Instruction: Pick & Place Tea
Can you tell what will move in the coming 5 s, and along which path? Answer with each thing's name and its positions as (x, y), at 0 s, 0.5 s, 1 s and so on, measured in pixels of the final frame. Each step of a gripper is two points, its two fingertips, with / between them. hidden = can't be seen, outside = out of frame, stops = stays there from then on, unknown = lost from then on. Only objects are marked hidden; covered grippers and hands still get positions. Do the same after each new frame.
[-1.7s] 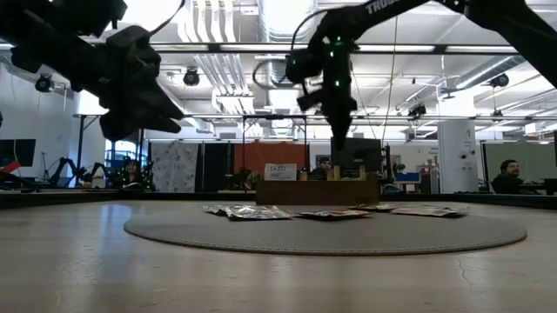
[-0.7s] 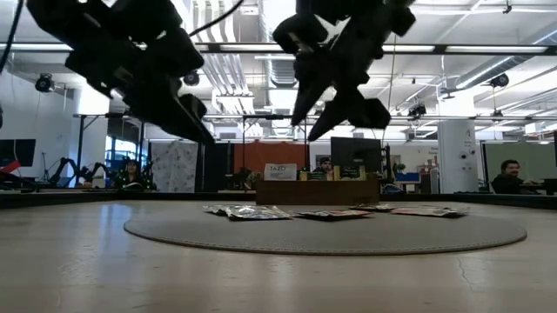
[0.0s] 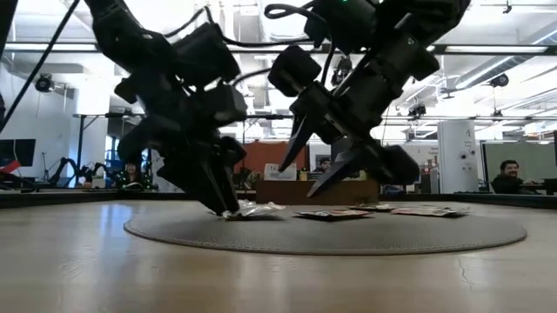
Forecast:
yellow-green tea packet: (254, 210) (260, 210) (266, 210) (272, 211) (278, 211) (289, 213) stops
yellow-green tea packet: (231, 208) (234, 208) (243, 207) (253, 207) (264, 206) (263, 210) stops
round grey leather mat: (326, 230) (333, 230) (345, 234) (357, 238) (370, 243) (366, 246) stops
orange tea packet: (333, 214) (339, 214) (350, 215) (362, 217) (373, 219) (370, 219) (369, 219) (365, 218) (361, 218) (356, 217) (354, 217)
pink tea packet: (426, 211) (432, 211) (455, 214) (482, 217) (510, 221) stops
green tea packet: (374, 208) (377, 208) (396, 209) (418, 211) (440, 212) stops
pale yellow tea packet: (376, 205) (379, 205) (394, 206) (412, 207) (430, 208) stops
robot's left gripper: (232, 209)/(222, 210) (235, 213)/(229, 211) (251, 203)/(249, 197) (241, 218)/(239, 211) (255, 221)/(256, 213) (254, 211)/(256, 201) (261, 201)/(265, 192) (259, 214)/(263, 206) (259, 215)/(265, 205) stops
robot's right gripper: (285, 173)/(311, 196) (281, 186)/(310, 209) (286, 190)/(306, 207) (288, 192)/(312, 211) (297, 208)/(316, 222) (323, 195)/(323, 195) (339, 170)/(342, 172) (313, 190)/(342, 211) (304, 198)/(325, 215) (312, 206)/(313, 207) (315, 209)/(329, 218)

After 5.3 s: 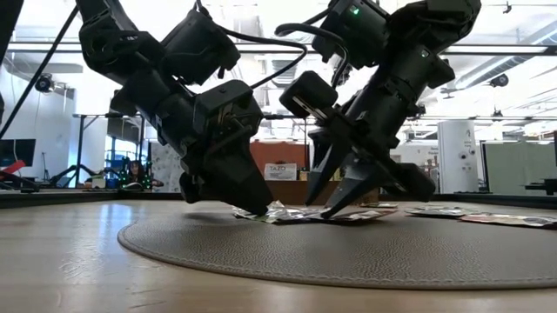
yellow-green tea packet: (290, 215) (303, 201) (317, 187) (328, 169) (330, 136) (327, 128) (319, 111) (315, 111) (315, 110) (317, 104) (319, 105)
robot's left gripper: (261, 212)/(268, 202) (265, 209)/(271, 199) (281, 162)/(286, 147) (284, 133)/(285, 128) (302, 119)/(301, 109) (301, 124)/(301, 115) (305, 117)/(306, 108) (304, 117)/(304, 117) (303, 117)/(303, 117) (308, 110)/(308, 110) (308, 113)/(308, 113)
robot's right gripper: (310, 206)/(324, 216) (313, 206)/(314, 206) (315, 157)/(315, 157) (322, 142)/(322, 142) (311, 110)/(311, 110) (307, 101)/(307, 102) (291, 81)/(291, 81) (286, 80)/(286, 81) (320, 71)/(317, 79) (320, 85)/(316, 93) (317, 96)/(317, 97)

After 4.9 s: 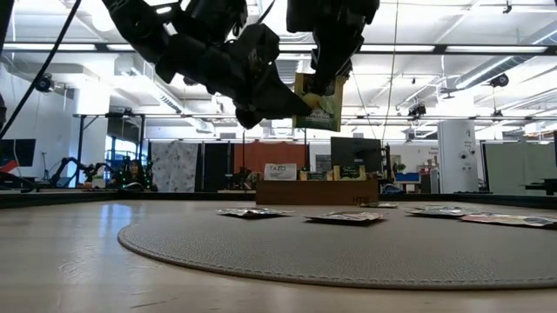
yellow-green tea packet: (319, 103) (319, 114) (337, 141) (352, 166) (352, 178) stops
yellow-green tea packet: (255, 212) (255, 212) (255, 212) (255, 212) (255, 212) (255, 212) (255, 212) (255, 210) (272, 212) (278, 210) (276, 196)
round grey leather mat: (366, 246) (366, 246) (366, 246) (366, 246) (366, 246) (366, 246) (366, 246) (366, 246) (378, 251) (371, 256) (368, 258)
orange tea packet: (346, 217) (346, 217) (346, 217) (346, 217) (346, 217) (346, 217) (346, 217) (346, 217) (365, 218) stops
pink tea packet: (509, 221) (509, 221) (509, 221) (509, 221) (509, 221) (509, 221) (509, 221) (509, 221) (533, 223) (543, 228) (547, 229)
green tea packet: (439, 212) (439, 212) (439, 212) (439, 212) (439, 212) (439, 212) (439, 212) (439, 212) (472, 215) (497, 219) (502, 220)
pale yellow tea packet: (428, 208) (428, 208) (428, 208) (428, 208) (428, 208) (428, 208) (428, 208) (428, 208) (436, 208) (441, 209) (441, 209)
robot's left gripper: (308, 111)/(308, 111) (301, 125)/(303, 119) (281, 134)/(287, 126) (270, 126)/(277, 118) (259, 139)/(266, 133) (240, 142)/(243, 137) (232, 174)/(223, 172) (231, 206)/(220, 203) (244, 224)/(240, 218) (257, 221)/(257, 215) (256, 206)/(257, 197)
robot's right gripper: (317, 93)/(317, 96) (321, 109)/(321, 109) (355, 133)/(355, 133) (353, 162)/(353, 162) (352, 173)/(352, 173) (346, 140)/(348, 143) (315, 125)/(327, 137) (298, 169)/(319, 185) (303, 201)/(325, 215) (288, 199)/(303, 209) (294, 185)/(294, 185)

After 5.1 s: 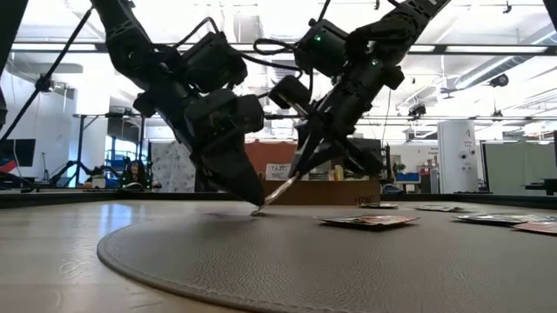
yellow-green tea packet: (276, 193) (294, 187) (326, 172) (358, 156) (353, 166) (359, 172) (361, 175) (349, 150) (337, 125) (324, 109) (320, 106)
robot's left gripper: (259, 202)/(260, 193) (278, 176)/(280, 165) (276, 129)/(280, 118) (269, 134)/(273, 124) (264, 140)/(268, 130) (261, 144)/(266, 135) (260, 144)/(266, 136) (270, 133)/(275, 124) (292, 93)/(298, 85) (292, 108)/(298, 102) (299, 107)/(304, 102)
robot's right gripper: (292, 180)/(292, 180) (295, 169)/(295, 169) (334, 121)/(334, 121) (342, 141)/(342, 141) (339, 157)/(339, 157) (347, 161)/(347, 161) (348, 169)/(348, 169) (332, 136)/(332, 136) (321, 112)/(321, 112) (311, 99)/(311, 99) (306, 96)/(306, 96)

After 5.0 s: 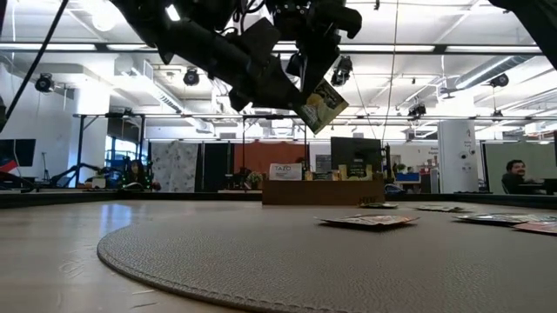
yellow-green tea packet: (320, 106) (319, 102) (310, 92) (307, 99) (304, 106) (302, 111) (302, 112) (294, 120) (306, 79) (315, 60) (321, 59)
robot's left gripper: (299, 107)/(304, 102) (301, 105)/(301, 105) (295, 97)/(295, 97) (293, 96)/(293, 96) (294, 93)/(294, 93) (284, 112)/(284, 112) (287, 106)/(287, 106) (280, 112)/(280, 112) (292, 72)/(292, 72) (297, 60)/(297, 60) (303, 61)/(303, 61)
robot's right gripper: (306, 96)/(306, 96) (295, 82)/(295, 82) (293, 76)/(291, 80) (292, 89)/(290, 92) (303, 88)/(302, 92) (307, 89)/(305, 95) (309, 101)/(308, 105) (314, 62)/(315, 69) (330, 53)/(328, 63) (326, 53)/(323, 66) (326, 57)/(325, 64)

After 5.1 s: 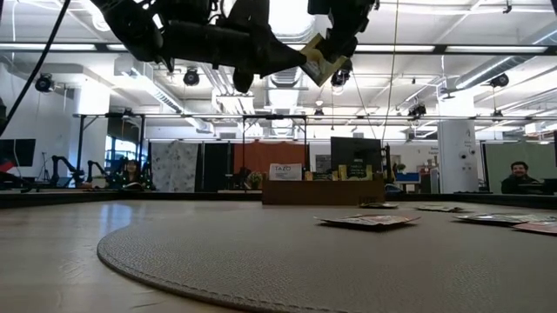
yellow-green tea packet: (322, 59) (326, 120) (329, 182) (331, 206) (332, 206) (328, 205) (329, 204) (331, 203) (330, 188) (328, 164) (326, 139)
round grey leather mat: (367, 258) (367, 258) (367, 258) (367, 258) (367, 260) (359, 261) (356, 261) stops
robot's left gripper: (304, 60)/(304, 60) (301, 87)/(303, 85) (299, 95)/(301, 93) (315, 160)/(317, 157) (323, 213)/(325, 212) (317, 180)/(319, 178) (316, 213)/(318, 212) (313, 217)/(316, 216) (314, 216)/(316, 215) (310, 199)/(313, 198) (280, 147)/(282, 145)
robot's right gripper: (328, 59)/(327, 63) (329, 64)/(329, 64) (332, 69)/(332, 69) (348, 130)/(349, 132) (336, 167)/(343, 174) (334, 183)/(344, 190) (335, 185)/(347, 192) (339, 196)/(352, 202) (330, 199)/(339, 204) (323, 175)/(323, 175) (317, 128)/(317, 128)

